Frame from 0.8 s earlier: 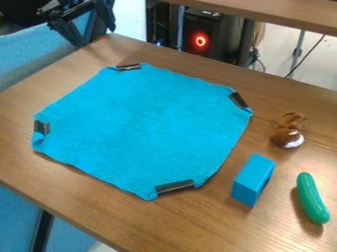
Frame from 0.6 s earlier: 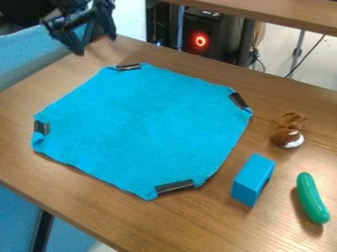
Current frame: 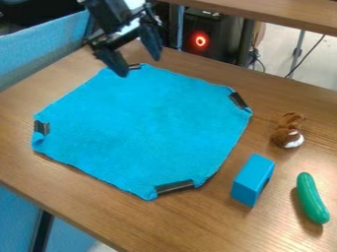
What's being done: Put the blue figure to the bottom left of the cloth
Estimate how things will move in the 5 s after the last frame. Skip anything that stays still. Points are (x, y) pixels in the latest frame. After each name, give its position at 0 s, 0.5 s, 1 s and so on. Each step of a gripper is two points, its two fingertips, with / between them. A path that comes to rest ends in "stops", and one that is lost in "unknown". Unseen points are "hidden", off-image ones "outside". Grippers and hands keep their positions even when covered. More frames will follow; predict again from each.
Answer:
blue block: (253, 180) (253, 180) (253, 181) (254, 181) (254, 182) (245, 161) (230, 117) (185, 63) (120, 70) (79, 93) (65, 107)
black robot gripper: (124, 77)/(157, 61) (172, 107)/(210, 106) (194, 133)/(232, 138) (215, 159)/(255, 170) (236, 185)/(277, 201) (230, 164)/(264, 175) (216, 122)/(246, 124) (172, 72)/(199, 66) (108, 78)/(135, 72) (67, 100)/(94, 97) (51, 110)/(80, 109)

